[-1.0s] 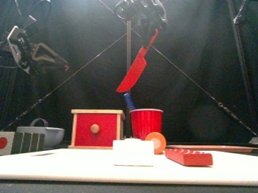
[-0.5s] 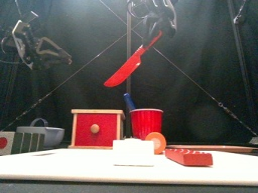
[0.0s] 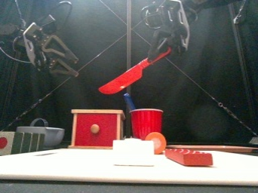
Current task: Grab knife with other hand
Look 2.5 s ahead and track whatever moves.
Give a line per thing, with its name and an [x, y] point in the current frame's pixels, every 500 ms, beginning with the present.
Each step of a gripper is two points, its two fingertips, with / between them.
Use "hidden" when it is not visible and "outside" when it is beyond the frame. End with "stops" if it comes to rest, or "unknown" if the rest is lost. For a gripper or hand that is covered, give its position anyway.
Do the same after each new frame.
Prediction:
red plastic knife: [131, 75] [137, 75] [149, 77] [157, 79] [159, 82] [161, 85]
robot's left gripper: [76, 71]/[74, 58] [83, 71]/[81, 57] [102, 76]/[101, 62] [124, 80]/[126, 67] [130, 89]/[133, 77] [132, 90]/[134, 81]
robot's right gripper: [152, 52]/[152, 53] [163, 56]/[163, 58] [177, 59]/[177, 61] [186, 63]/[185, 64] [188, 65]/[187, 67] [188, 69]/[188, 70]

